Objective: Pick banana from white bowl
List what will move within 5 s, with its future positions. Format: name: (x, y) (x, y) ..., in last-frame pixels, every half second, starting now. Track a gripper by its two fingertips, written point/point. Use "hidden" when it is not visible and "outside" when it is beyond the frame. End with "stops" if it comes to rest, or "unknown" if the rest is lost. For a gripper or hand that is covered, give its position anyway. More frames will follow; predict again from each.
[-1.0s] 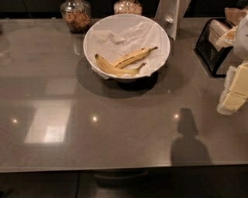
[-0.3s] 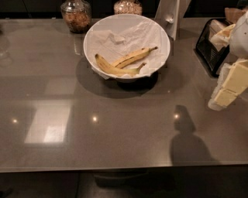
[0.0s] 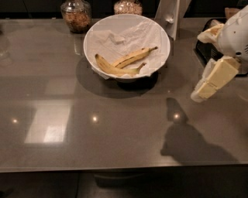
robot gripper with cream fingers: (195, 99)/(198, 38) (170, 82)/(175, 30) (148, 63)/(153, 18) (141, 62)/(147, 18) (130, 60)/(134, 26) (122, 58)/(125, 38) (121, 63)/(124, 49) (120, 70)/(123, 56) (119, 75)/(122, 63) (122, 75)/(123, 66) (125, 76)/(124, 69)

